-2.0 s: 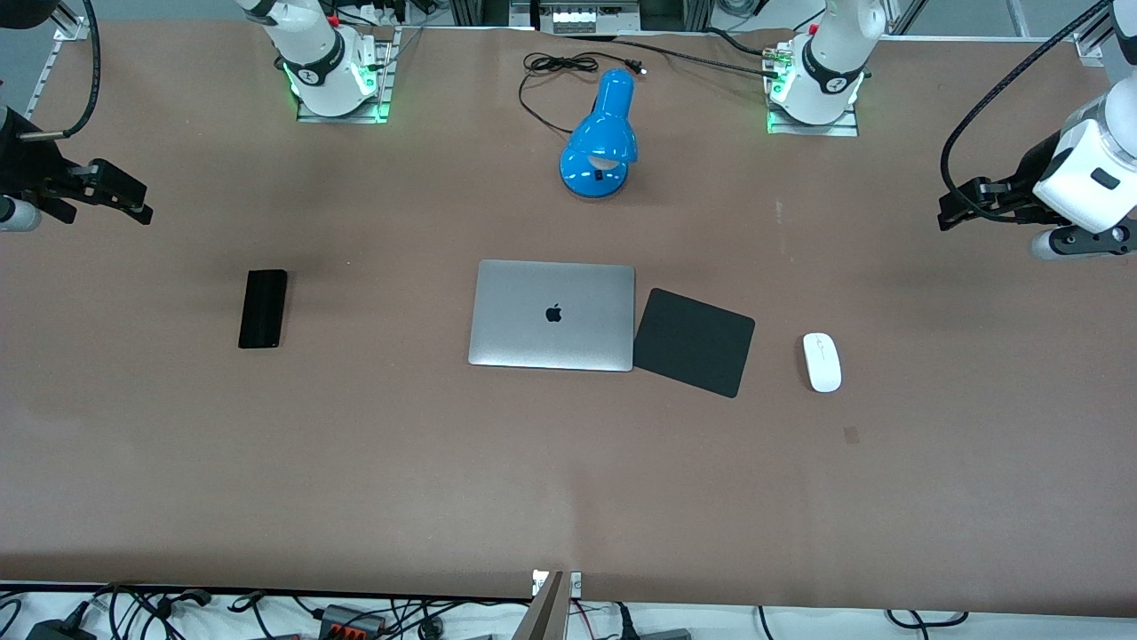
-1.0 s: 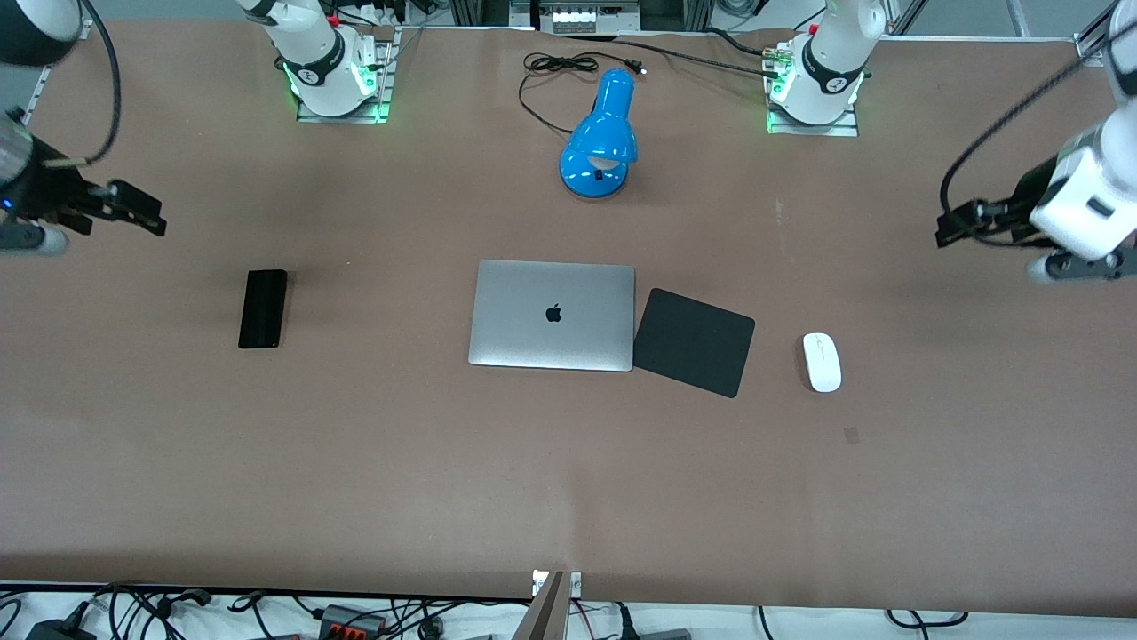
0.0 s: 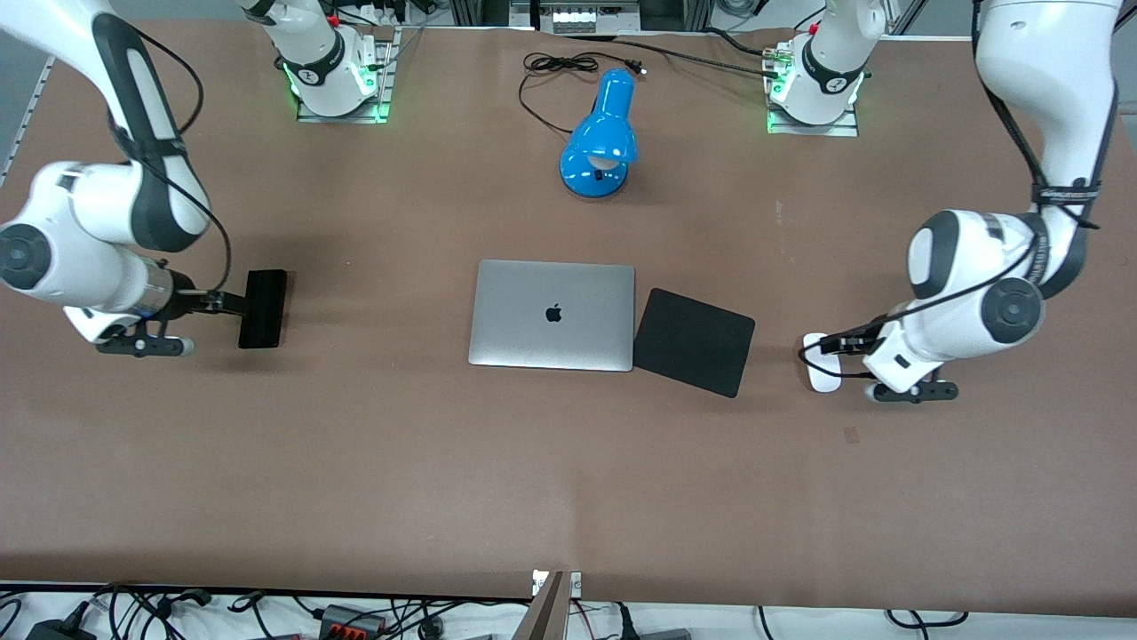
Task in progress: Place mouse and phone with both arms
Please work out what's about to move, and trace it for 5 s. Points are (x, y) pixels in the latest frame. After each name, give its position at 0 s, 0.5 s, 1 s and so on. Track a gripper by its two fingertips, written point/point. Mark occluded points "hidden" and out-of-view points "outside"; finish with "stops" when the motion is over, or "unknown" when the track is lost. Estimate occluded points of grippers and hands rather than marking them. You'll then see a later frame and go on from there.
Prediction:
black smartphone: (263, 309) (263, 309) (263, 309) (263, 309) (263, 309) (263, 309) (268, 305) (293, 313) (357, 314) (406, 315) (427, 316)
white computer mouse: (821, 361) (821, 361) (814, 359) (797, 354) (781, 349) (723, 335) (698, 341) stops
robot's left gripper: (826, 349)/(875, 348) (809, 355)/(856, 356) (804, 359)/(850, 362) (802, 360)/(839, 362) (796, 358)/(827, 361) (710, 334)/(742, 333) (683, 339)/(714, 339) (688, 348)/(735, 346) (803, 338)/(859, 329) (880, 261)/(948, 252) (895, 261)/(963, 257)
robot's right gripper: (190, 307)/(239, 310) (221, 310)/(266, 314) (230, 308)/(274, 312) (237, 308)/(280, 312) (241, 308)/(284, 312) (243, 307)/(283, 310) (247, 302)/(282, 304) (271, 316)/(310, 313) (343, 312)/(381, 315) (385, 311)/(422, 315) (406, 315)/(442, 319)

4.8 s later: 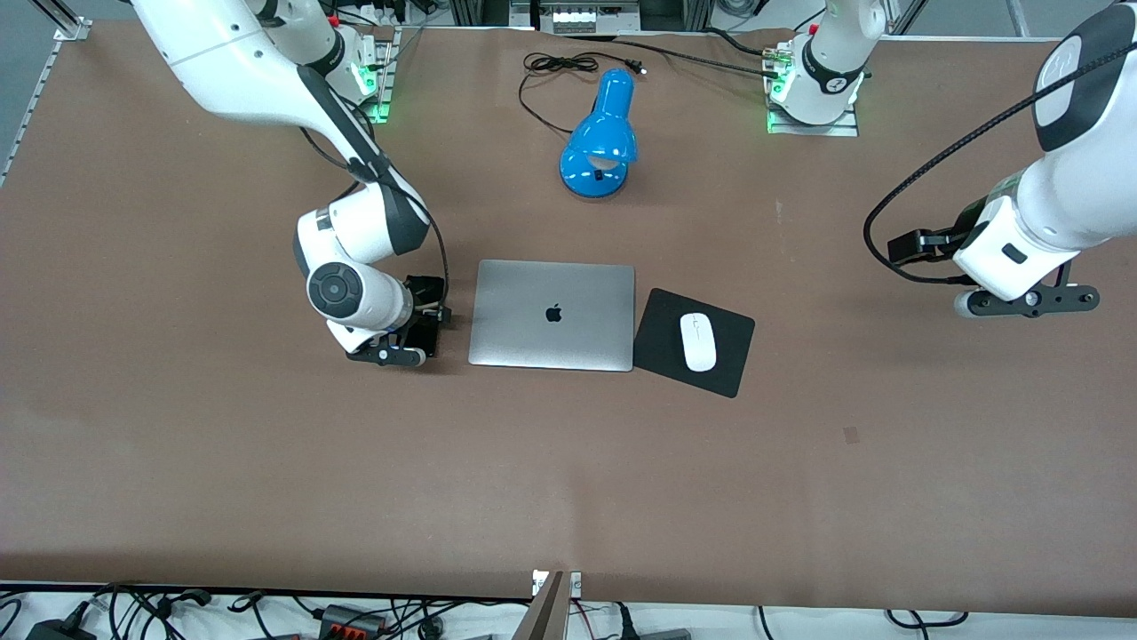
robot's left gripper: (896, 260)/(964, 256) (897, 263)/(965, 259) (914, 276)/(980, 271) (922, 256)/(993, 249) (909, 233)/(977, 227) (918, 237)/(986, 230) (929, 236)/(999, 240) (945, 237)/(1018, 241) (944, 236)/(1016, 240) stops
robot's right gripper: (400, 313)/(436, 317) (412, 313)/(447, 318) (414, 313)/(449, 318) (407, 324)/(451, 330) (352, 324)/(406, 329) (211, 316)/(275, 325) (89, 311)/(154, 318) (34, 308)/(107, 308) (48, 276)/(122, 275) (74, 246)/(144, 245) (68, 235)/(139, 234)

